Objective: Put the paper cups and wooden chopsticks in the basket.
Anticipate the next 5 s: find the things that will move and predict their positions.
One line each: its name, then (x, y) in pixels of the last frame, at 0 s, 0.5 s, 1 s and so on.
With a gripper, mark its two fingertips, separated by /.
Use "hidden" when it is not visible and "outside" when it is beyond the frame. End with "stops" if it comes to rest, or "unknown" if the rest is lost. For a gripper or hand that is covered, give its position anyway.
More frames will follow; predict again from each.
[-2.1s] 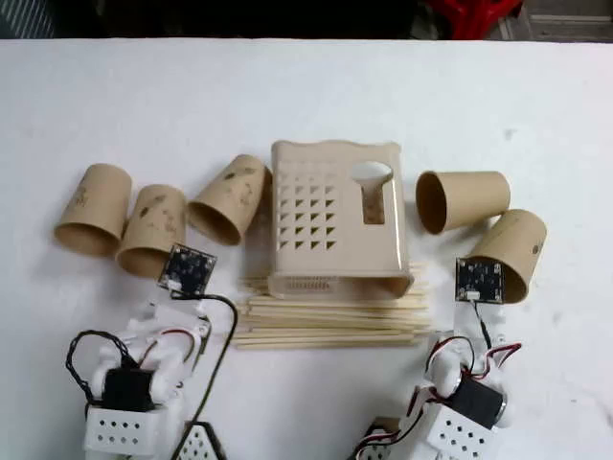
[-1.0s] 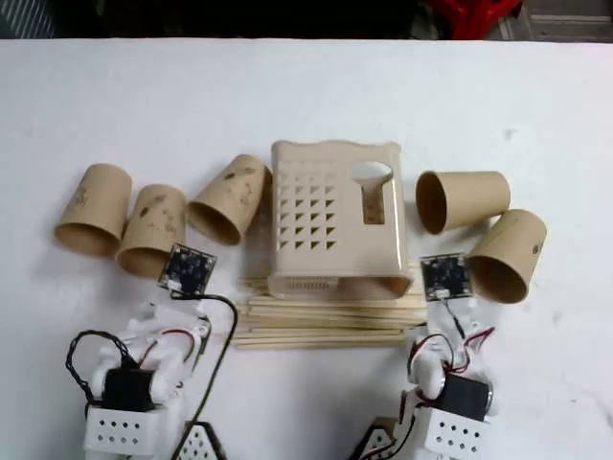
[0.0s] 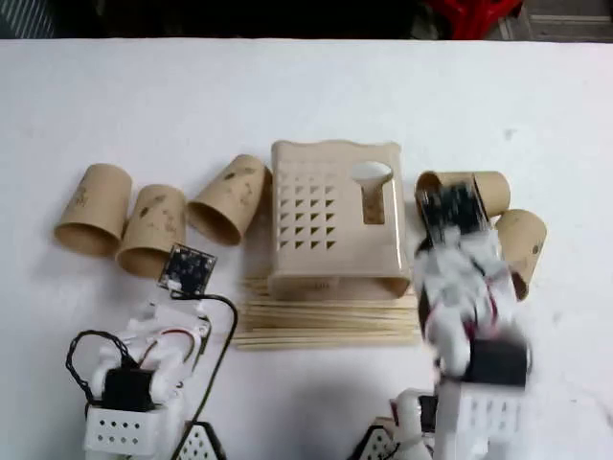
beige plastic basket: (339, 218) (339, 218) (338, 218) (333, 215) (345, 129) (367, 101) (355, 179) (352, 249) (345, 227) (331, 150) (329, 132)
left gripper: (190, 309)/(178, 305) (190, 309)/(178, 305) (190, 309)/(178, 305) (190, 309)/(178, 305) (190, 309)/(178, 305) (190, 309)/(178, 305) (190, 309)/(178, 305) (194, 309)/(183, 304) (217, 279)/(204, 273) (250, 230)/(235, 221) (281, 215)/(265, 206)
right gripper: (437, 257)/(454, 253) (372, 172)/(406, 159) (369, 190)/(408, 174) (375, 192)/(398, 182) (404, 120)/(421, 119) (427, 77)/(444, 77) (422, 128)/(441, 124) (421, 189)/(440, 183) (412, 175)/(431, 171) (394, 113)/(412, 111) (389, 98)/(406, 98)

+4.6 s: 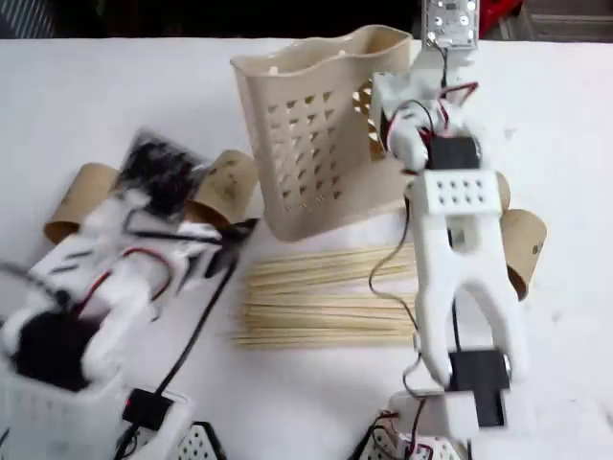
beige plastic basket: (328, 134) (329, 132) (334, 144) (343, 162) (346, 157) (344, 162) (343, 168) (343, 172) (342, 172) (341, 172) (339, 167)
left gripper: (257, 220)/(241, 211) (287, 213)/(271, 205) (307, 210)/(291, 203) (308, 211)/(291, 203) (304, 209)/(286, 199) (299, 211)/(282, 200) (295, 213)/(278, 201) (282, 218)/(255, 199) (283, 189)/(251, 174) (285, 159)/(248, 149) (281, 152)/(256, 146)
right gripper: (391, 101)/(408, 100) (388, 98)/(406, 97) (391, 116)/(408, 115) (398, 144)/(418, 139) (398, 143)/(425, 132) (388, 159)/(431, 149) (378, 174)/(437, 167) (377, 178)/(435, 174) (377, 177)/(434, 174) (377, 176)/(433, 173) (374, 182)/(433, 177)

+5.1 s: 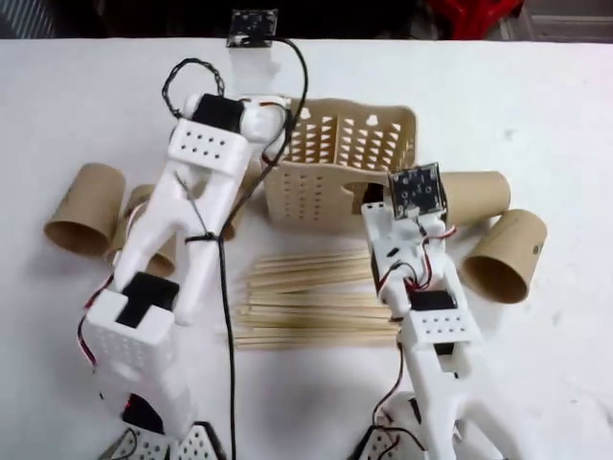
beige plastic basket: (339, 166) (328, 151) (328, 146) (336, 151) stops
brown paper cup: (507, 256) (507, 256) (507, 256) (507, 256) (507, 256) (507, 256) (504, 258) (502, 231) (448, 132) (384, 91) (377, 112)
left gripper: (280, 151)/(259, 147) (269, 148)/(251, 145) (265, 130)/(242, 128) (263, 100)/(230, 96) (238, 117)/(206, 111) (222, 191)/(191, 184) (214, 237)/(184, 230) (216, 241)/(187, 233) stops
right gripper: (374, 184)/(433, 178) (386, 193)/(440, 194) (415, 200)/(466, 202) (468, 211)/(519, 202) (484, 259)/(541, 228) (487, 268)/(535, 239) (498, 272)/(530, 252) (522, 234)/(539, 229) (487, 125)/(508, 123) (418, 96)/(435, 96) (414, 105)/(439, 104)

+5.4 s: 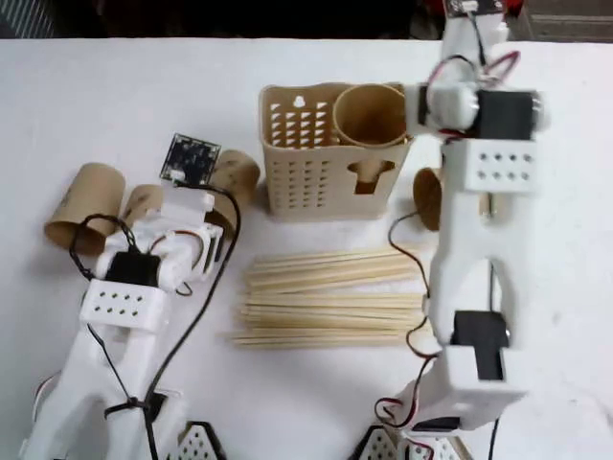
brown paper cup: (459, 196) (459, 196) (459, 196) (459, 196) (462, 198) (488, 198) (499, 152) (447, 124) (382, 103) (380, 95) (375, 107)
right gripper: (412, 113)/(443, 111) (461, 171)/(502, 153) (446, 197)/(488, 170) (433, 205)/(471, 176) (450, 205)/(471, 192) (508, 201)/(524, 201) (521, 161)/(538, 162) (472, 136)/(489, 136) (410, 117)/(427, 114) (410, 106)/(427, 103) (400, 108)/(417, 106)

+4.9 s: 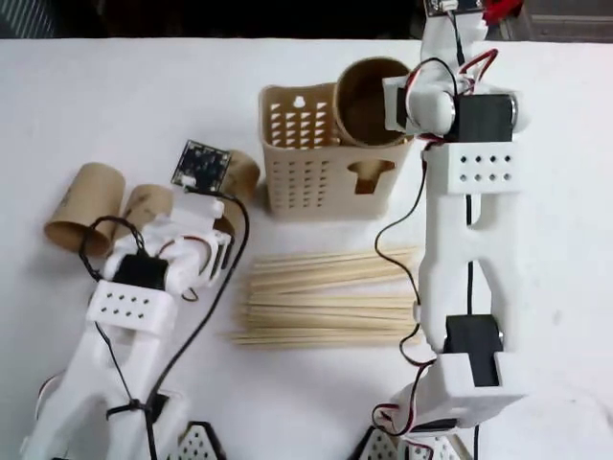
brown paper cup: (86, 209) (86, 209) (86, 209) (86, 209) (86, 209) (86, 209) (86, 209) (85, 208) (85, 208) (87, 205) (92, 190)
brown paper cup: (375, 105) (373, 115) (373, 118) (372, 123) stops
left gripper: (226, 249)/(196, 240) (226, 249)/(196, 240) (226, 249)/(196, 240) (226, 249)/(196, 240) (209, 239)/(179, 231) (155, 233)/(125, 224) (64, 247)/(34, 227) (65, 243)/(29, 215) (84, 236)/(45, 202) (82, 226)/(59, 205) (80, 207)/(69, 200)
right gripper: (400, 107)/(418, 105) (397, 110)/(414, 108) (389, 124)/(409, 119) (384, 132)/(413, 127) (392, 133)/(427, 128) (401, 167)/(436, 161) (397, 263)/(429, 247) (400, 292)/(427, 279) (405, 305)/(426, 296) (408, 313)/(424, 307) (410, 314)/(424, 309)

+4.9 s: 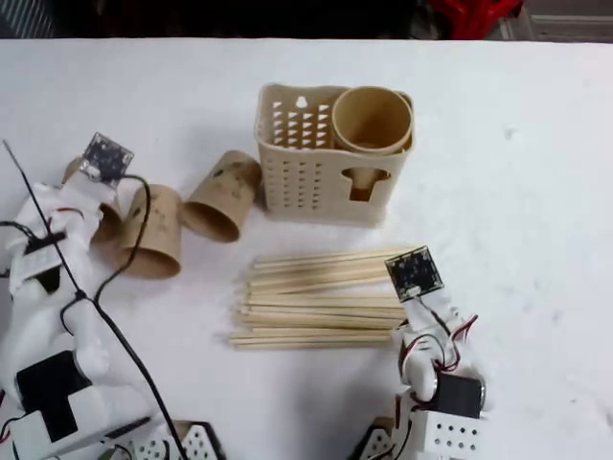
brown paper cup: (88, 200) (105, 150) (256, 134) (380, 144) (378, 132) (389, 115) (380, 119) (372, 123) stops
left gripper: (79, 218)/(67, 211) (88, 162)/(77, 157) (231, 143)/(220, 137) (356, 151)/(345, 144) (354, 136)/(343, 128) (361, 117)/(349, 110) (355, 122)/(339, 114) (349, 126)/(329, 117) (268, 183)/(245, 166) (187, 240)/(160, 216) (123, 286)/(92, 255)

